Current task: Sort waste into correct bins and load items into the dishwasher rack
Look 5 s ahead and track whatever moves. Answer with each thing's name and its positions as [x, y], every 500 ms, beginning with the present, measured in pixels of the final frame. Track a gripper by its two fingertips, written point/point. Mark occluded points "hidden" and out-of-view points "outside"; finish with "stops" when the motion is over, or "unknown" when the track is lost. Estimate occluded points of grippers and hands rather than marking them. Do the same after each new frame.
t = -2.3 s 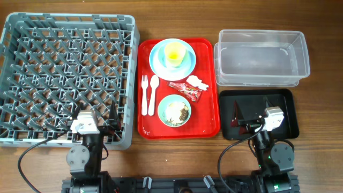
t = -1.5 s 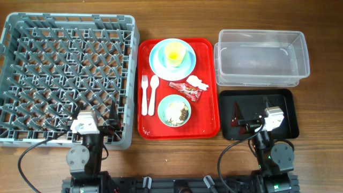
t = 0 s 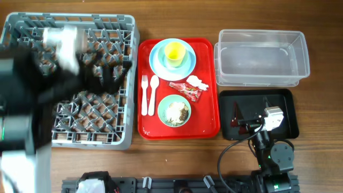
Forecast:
yellow cup: [175, 54] [175, 54] [175, 54] [175, 54] [175, 54] [175, 53] [175, 52] [175, 51] [175, 51] [143, 40] [113, 31]
robot's left gripper: [104, 50]/[131, 59] [151, 72]/[159, 71] [156, 76]/[162, 76] [167, 41]/[170, 40] [184, 49]/[188, 49] [184, 52]/[184, 52] [180, 52]/[183, 52] [182, 49]/[186, 49] [184, 49]/[188, 49] [184, 48]/[184, 48] [102, 26]/[102, 26]

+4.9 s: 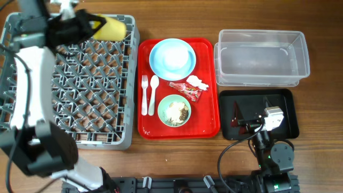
yellow cup: [110, 29] [127, 40] [126, 48] [121, 55] [120, 58] [120, 58] [120, 58] [120, 58] [120, 58] hidden [120, 58]
white plastic spoon: [153, 95] [153, 95] [153, 95] [153, 95] [153, 95] [153, 95] [153, 95] [153, 95] [145, 87] [125, 79] [118, 90]
robot's left gripper: [108, 21]/[108, 21] [119, 34]/[119, 34] [118, 37]/[118, 37] [101, 46]/[108, 39] [147, 62]/[149, 61] [149, 90]/[154, 89] [153, 91]/[157, 91] [151, 91]/[155, 90] [152, 91]/[153, 91] [109, 70]/[110, 69] [117, 81]/[117, 81]

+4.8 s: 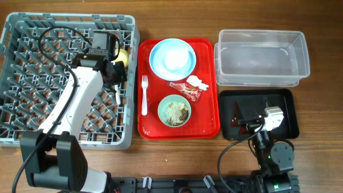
white plastic spoon: [116, 85] [120, 97] hidden hidden hidden hidden hidden hidden [121, 99] stops
white plastic fork: [144, 95] [144, 95] [144, 95] [144, 95] hidden hidden hidden hidden [121, 99] stops
robot's left gripper: [115, 77]/[115, 77] [116, 86]/[118, 86] [127, 87]/[130, 86] [145, 94]/[150, 94] [143, 93]/[148, 93] [142, 89]/[142, 89] [116, 82]/[116, 82] [117, 86]/[126, 86] [172, 99]/[173, 99] [176, 99]/[176, 99] [172, 96]/[173, 96]

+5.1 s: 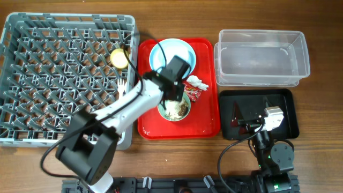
green bowl: [174, 105] [174, 105] [174, 105] [174, 105] [174, 105] [174, 105] [174, 105] [174, 105] hidden [234, 106] [239, 106]
rice and food scraps: [176, 108] [176, 108] [176, 108] [176, 108] [176, 108] hidden hidden hidden hidden [234, 109] [242, 109]
robot's left gripper: [171, 91]/[173, 91] [157, 79]/[167, 80] [155, 78]/[169, 79] [161, 79]/[161, 79] [92, 61]/[93, 60] [82, 63]/[85, 60] [82, 63]/[85, 60] [82, 64]/[85, 60] [82, 63]/[85, 60] [83, 63]/[87, 60] [87, 63]/[90, 60]
robot's right gripper: [235, 101]/[263, 97] [235, 101]/[263, 97] [235, 101]/[263, 97] [231, 103]/[248, 102] [213, 69]/[224, 72] [158, 109]/[168, 106] [155, 113]/[160, 111] [160, 108]/[160, 108] [204, 102]/[204, 102] [221, 98]/[221, 98] [232, 99]/[232, 99]

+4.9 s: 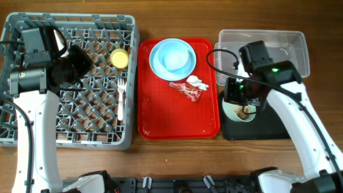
green bowl: [239, 106] [242, 105] [245, 104] [248, 102] [247, 100] [247, 97] [246, 94] [230, 98] [178, 106] [168, 116] [165, 115]
rice and food scraps: [242, 109] [247, 110] [251, 111] [256, 112] [256, 113] stops
robot's left gripper: [87, 63]/[90, 60] [86, 63]/[90, 60] [86, 63]/[90, 60] [87, 64]/[91, 61] [87, 64]/[91, 60] [86, 63]/[91, 59] [87, 64]/[91, 60] [86, 65]/[91, 60] [94, 64]/[100, 59] [97, 62]/[98, 61] [175, 90]/[176, 90]
robot's right gripper: [229, 99]/[229, 99] [239, 104]/[239, 104] [250, 96]/[251, 96] [253, 97]/[253, 97] [254, 96]/[254, 96] [255, 93]/[255, 94] [256, 89]/[256, 89] [241, 94]/[241, 94] [172, 107]/[172, 107] [166, 100]/[181, 94] [255, 90]/[284, 102]

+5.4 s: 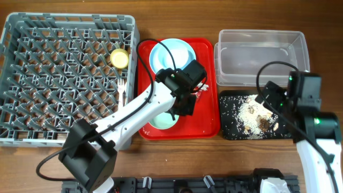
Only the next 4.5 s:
green bowl: [163, 114] [163, 114] [163, 114] [163, 114] [160, 112] [117, 95] [114, 99] [108, 119] [106, 123] [106, 123]
robot's left gripper: [179, 109]/[183, 110] [172, 117]/[176, 118] [177, 120]/[181, 121] [175, 119]/[179, 121] [170, 125]/[170, 125] [116, 89]/[116, 89] [113, 95]/[113, 95] [90, 111]/[92, 95] [105, 85]/[126, 79] [157, 48]/[182, 44]
robot's right gripper: [264, 91]/[291, 107] [254, 95]/[279, 109] [254, 91]/[279, 105] [255, 85]/[280, 100] stops

